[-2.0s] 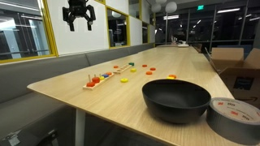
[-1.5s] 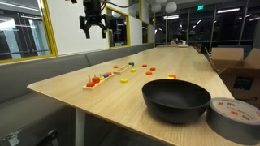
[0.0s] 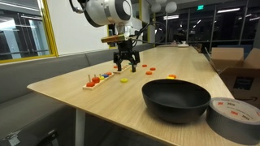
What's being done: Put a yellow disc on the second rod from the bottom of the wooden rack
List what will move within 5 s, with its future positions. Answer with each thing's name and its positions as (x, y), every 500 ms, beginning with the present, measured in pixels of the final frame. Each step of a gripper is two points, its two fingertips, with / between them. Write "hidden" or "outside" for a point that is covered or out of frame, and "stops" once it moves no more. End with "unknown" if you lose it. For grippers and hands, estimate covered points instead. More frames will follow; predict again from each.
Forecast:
gripper: (134, 72)/(120, 71) (133, 74)/(120, 72) (132, 77)/(121, 75) (133, 78)/(124, 74) (133, 80)/(125, 76) (129, 79)/(122, 75) (127, 83)/(120, 78) (127, 83)/(119, 78) (127, 83)/(119, 79) (128, 84)/(121, 80) (128, 82)/(125, 80)

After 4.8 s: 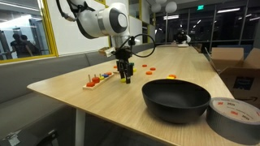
yellow disc: (124, 80) (126, 80) (126, 77) (117, 71) (103, 71) (93, 71) (90, 72) (90, 72) (92, 72) stops
gripper: (128, 83)/(123, 80) (129, 81)/(126, 79) (129, 78)/(126, 77) (120, 72)/(117, 71) (106, 71)/(103, 70) (97, 72)/(94, 70) (93, 72)/(90, 71) (95, 73)/(92, 72) (97, 73)/(94, 72) stops

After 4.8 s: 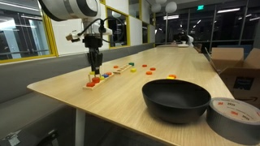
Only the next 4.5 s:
yellow disc: (93, 73) (93, 73) (94, 73) (96, 73) (98, 76) stops
gripper: (97, 74)/(94, 72) (97, 74)/(94, 73) (97, 74)/(94, 73) (100, 74)/(96, 73) (102, 75)/(99, 74) (105, 77)/(98, 75) (109, 57)/(101, 56) (115, 29)/(101, 32) (129, 4)/(106, 7) outside

